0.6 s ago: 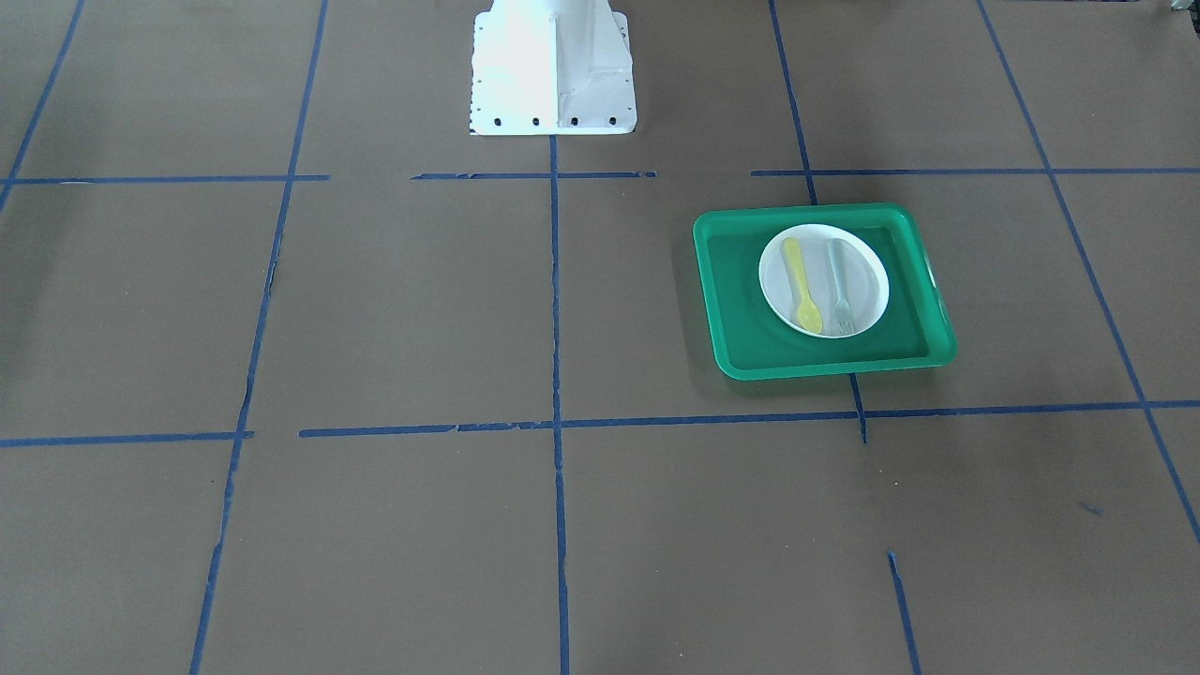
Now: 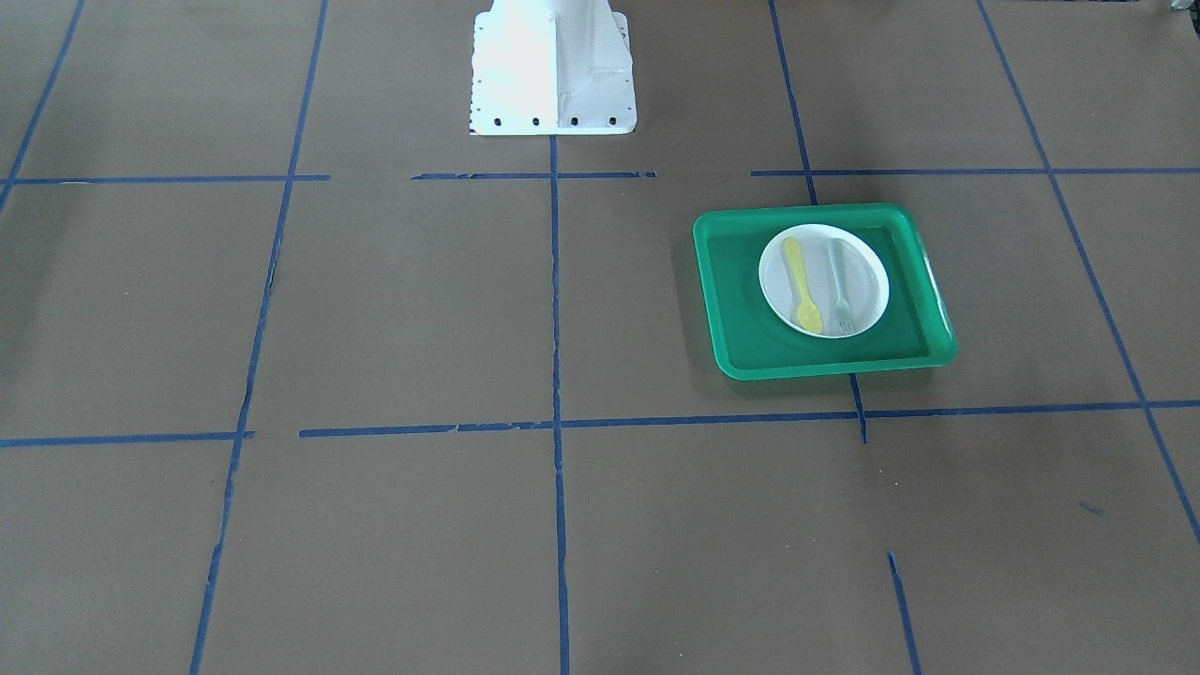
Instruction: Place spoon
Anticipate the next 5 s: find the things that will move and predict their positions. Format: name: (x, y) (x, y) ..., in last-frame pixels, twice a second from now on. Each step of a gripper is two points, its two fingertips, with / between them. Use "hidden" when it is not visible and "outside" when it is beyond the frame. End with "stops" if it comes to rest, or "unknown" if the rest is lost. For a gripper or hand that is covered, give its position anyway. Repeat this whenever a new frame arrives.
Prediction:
yellow plastic spoon: (802, 289) (802, 289) (802, 289) (802, 289) (803, 289) (803, 289) (804, 289) (792, 291) (774, 294) (761, 297) (751, 300)
robot's left gripper: outside outside/(1183, 226) (1035, 260)/(968, 249) (874, 296)/(815, 294) (827, 302)/(791, 301) (811, 295)/(779, 295) (804, 297)/(793, 297) (807, 296)/(798, 296) (783, 294)/(773, 294) (749, 304)/(739, 305) (769, 293)/(732, 296)

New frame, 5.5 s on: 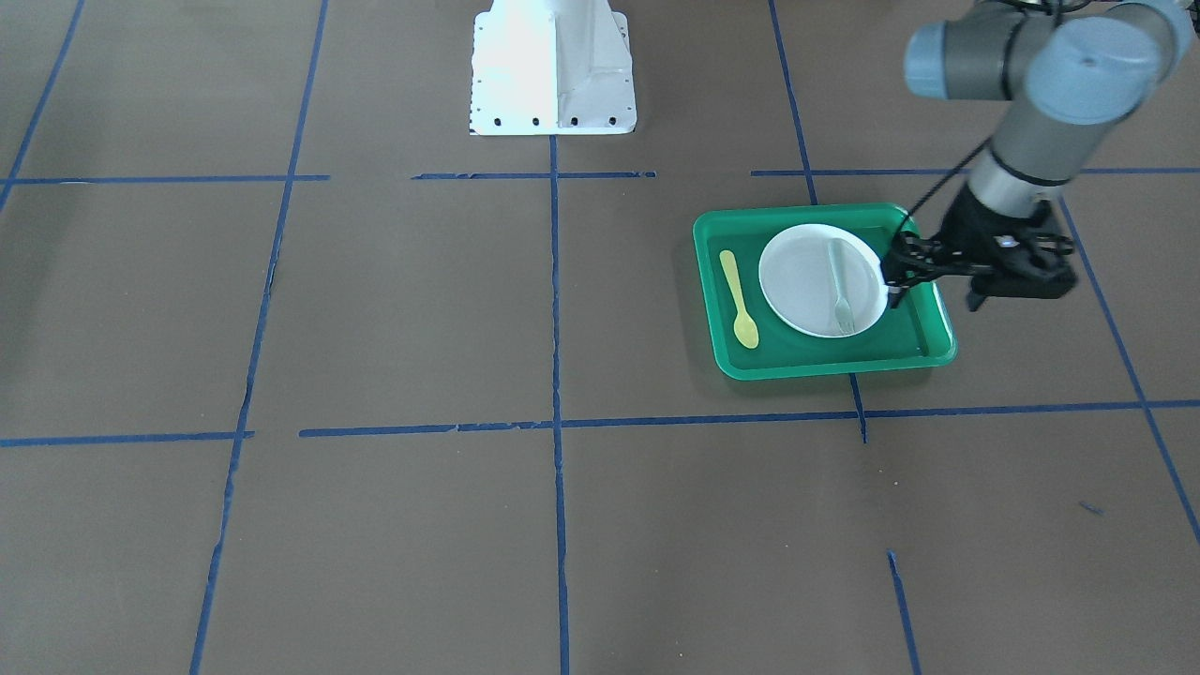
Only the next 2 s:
robot's left gripper: (969, 308)/(894, 305) outside/(1168, 263) outside outside outside

